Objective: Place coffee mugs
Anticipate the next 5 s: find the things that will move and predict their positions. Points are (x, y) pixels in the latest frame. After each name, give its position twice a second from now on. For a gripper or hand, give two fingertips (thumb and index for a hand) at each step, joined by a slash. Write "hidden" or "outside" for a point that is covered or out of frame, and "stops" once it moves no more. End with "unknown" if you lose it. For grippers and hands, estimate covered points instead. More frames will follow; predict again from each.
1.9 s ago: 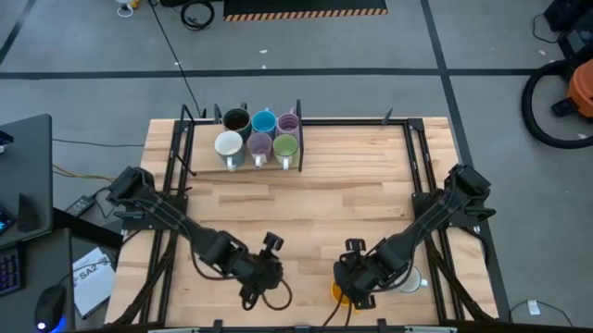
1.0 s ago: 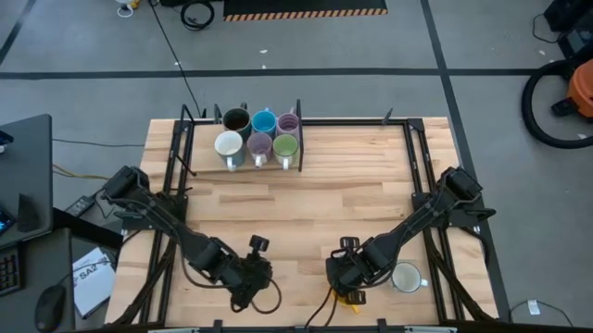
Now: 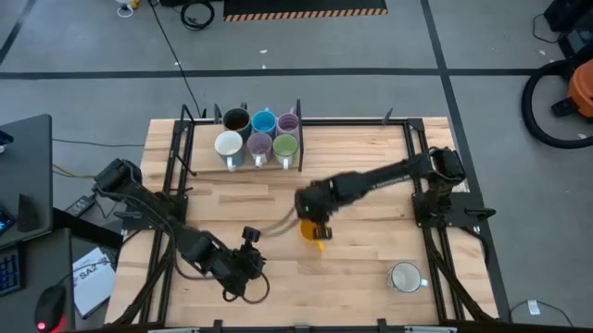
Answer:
yellow mug: (311, 231) (306, 212) (300, 201) (299, 201) (299, 201) (299, 201) (299, 201) (299, 201) (299, 204) (298, 208) (297, 211)
robot's left gripper: (267, 259)/(266, 262) (257, 230)/(257, 231) (264, 219)/(263, 220) (263, 217)/(264, 221) (270, 215)/(271, 220) (290, 211)/(291, 217) (306, 201)/(308, 209) (308, 198)/(311, 207) (307, 209)/(309, 218) (300, 210)/(300, 219) (299, 212)/(298, 215)
robot's right gripper: (312, 218)/(312, 217) (305, 191)/(305, 190) (302, 191)/(302, 189) (302, 194)/(302, 189) (306, 186)/(306, 176) (316, 184)/(317, 173) (334, 186)/(338, 176) (334, 197)/(339, 187) (334, 204)/(338, 194) (332, 206)/(335, 196) (331, 209)/(335, 198)

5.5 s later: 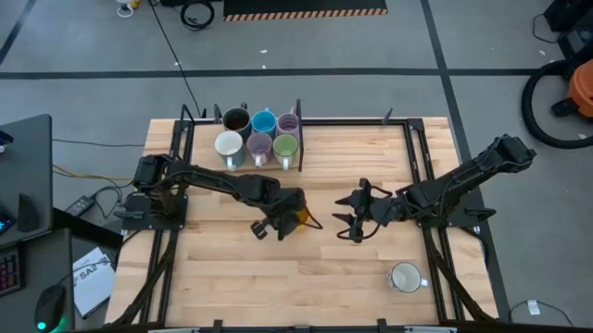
yellow mug: (296, 214) (290, 219) (288, 220) (286, 221) (285, 222) (285, 222) (285, 222) (285, 224) (286, 224) (282, 222) (278, 222)
robot's left gripper: (289, 224)/(288, 225) (282, 228)/(279, 230) (287, 228)/(280, 238) (293, 221)/(296, 230) (303, 219)/(309, 226) (299, 223)/(305, 232) (300, 225)/(301, 228) (287, 238)/(287, 240) (278, 240)/(276, 245) (283, 234)/(282, 235) (274, 236)/(273, 237)
robot's right gripper: (332, 214)/(335, 203) (333, 213)/(336, 202) (333, 210)/(336, 198) (332, 202)/(335, 191) (332, 204)/(335, 192) (331, 205)/(334, 193) stops

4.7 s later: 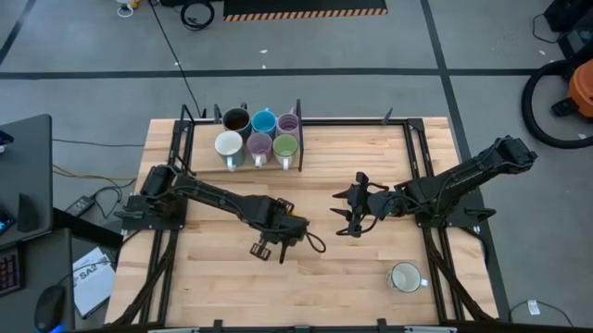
yellow mug: (280, 221) (277, 222) (276, 222) (276, 223) (276, 224) (272, 223) (258, 215) (234, 189) (217, 162) (211, 136) (208, 114)
black mat with striped edges: hidden hidden hidden hidden hidden hidden (558, 142) (489, 124) (442, 123) (426, 150) (424, 149)
hand on the left: outside outside outside outside outside outside outside outside (562, 103)/(557, 112) (583, 117)/(574, 128) (580, 144)/(568, 154)
robot's left gripper: (277, 234)/(277, 235) (274, 234)/(273, 235) (277, 230)/(274, 240) (286, 228)/(290, 236) (287, 231)/(291, 239) (285, 234)/(286, 235) (254, 231)/(254, 233) (227, 221)/(227, 223) (219, 174)/(219, 177) (208, 157)/(207, 159) (201, 133)/(201, 135)
robot's right gripper: (330, 208)/(333, 197) (330, 208)/(333, 197) (330, 208)/(333, 197) (330, 209)/(332, 197) (330, 209)/(332, 198) (330, 210)/(332, 198) (331, 211)/(333, 199) (330, 211)/(332, 200) (326, 208)/(329, 196) (319, 196)/(322, 185) (319, 194)/(322, 183)

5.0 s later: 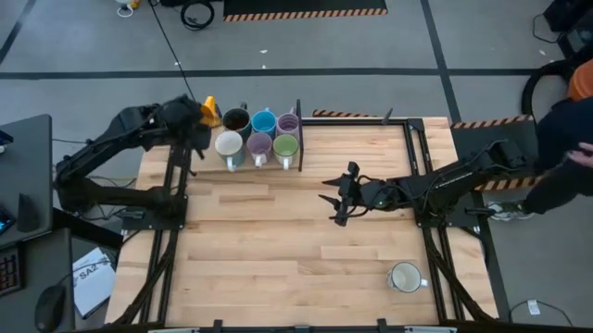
yellow mug: (208, 114) (203, 105) (201, 104) (204, 109) (207, 115) (208, 119) (208, 123) stops
black mat with striped edges: (424, 149) (415, 150) (414, 150) (414, 150) (380, 146) (327, 139) (321, 137) (320, 137) (314, 142) stops
hand on the left: (580, 144)/(568, 154) (587, 169)/(580, 179) (542, 117)/(529, 127) (510, 107)/(496, 117) (486, 106)/(475, 114) (481, 79)/(474, 87) (489, 70)/(483, 76) (502, 77)/(494, 84) (476, 65)/(469, 73) (403, 17)/(402, 26) (353, 4)/(356, 11)
hand on the right: outside outside outside (570, 55)/(566, 49) (549, 66)/(546, 58) outside outside outside outside outside outside
robot's left gripper: (201, 133)/(201, 135) (201, 117)/(201, 119) (202, 114)/(202, 116) (206, 118)/(206, 120) (207, 120)/(208, 122) (209, 127)/(210, 128) (210, 130)/(210, 131) (211, 130)/(212, 132) (212, 133)/(213, 134) (210, 130)/(211, 134) (207, 130)/(209, 136)

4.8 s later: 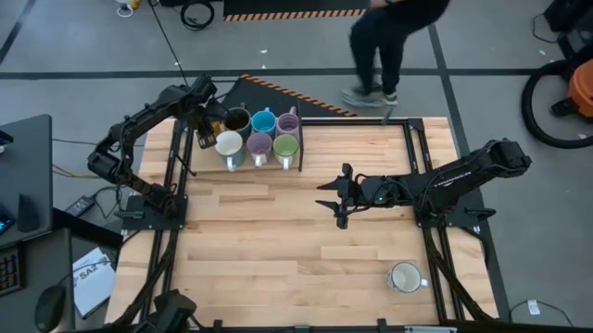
hand on the left: (373, 1)/(375, 6) (322, 8)/(326, 17) (303, 9)/(307, 18) outside outside outside outside outside outside outside outside
robot's left gripper: (208, 128)/(210, 134) (205, 134)/(207, 140) (203, 131)/(206, 137) (204, 126)/(206, 133) (239, 125)/(242, 132) (266, 148)/(267, 156) (289, 172)/(289, 181) (290, 198)/(290, 207) stops
robot's right gripper: (315, 200)/(317, 188) (315, 200)/(317, 188) (315, 200)/(317, 188) (315, 199)/(317, 187) (319, 199)/(320, 187) (346, 218)/(345, 207) (365, 245)/(364, 234) (384, 264)/(380, 252) (402, 274)/(395, 263) (397, 276)/(389, 268) (396, 277)/(390, 272)

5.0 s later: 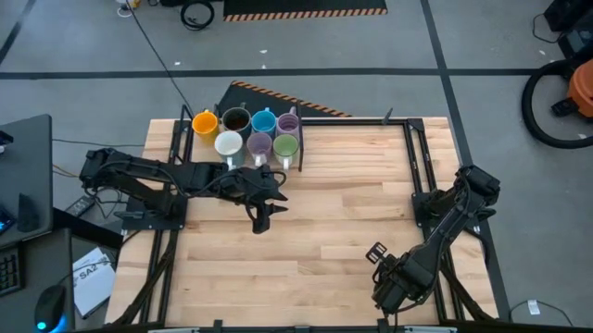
white mug with dark rim: hidden hidden hidden hidden (380, 269) (360, 244) (344, 228) stops
robot's left gripper: (287, 200)/(288, 209) (287, 200)/(287, 209) (287, 200)/(287, 209) (287, 200)/(288, 209) (286, 200)/(286, 209) (274, 200)/(274, 208) (264, 199)/(266, 207) (265, 196)/(267, 205) (265, 199)/(267, 208) (285, 227)/(285, 236) (312, 252)/(312, 260)
robot's right gripper: (396, 277)/(390, 272) (399, 277)/(393, 272) (398, 280)/(392, 275) (395, 279)/(394, 278) (380, 266)/(379, 265) (360, 232)/(359, 231) (342, 217)/(342, 215) (341, 215)/(341, 212) (344, 213)/(343, 204) (351, 195)/(352, 185) (360, 197)/(362, 186)

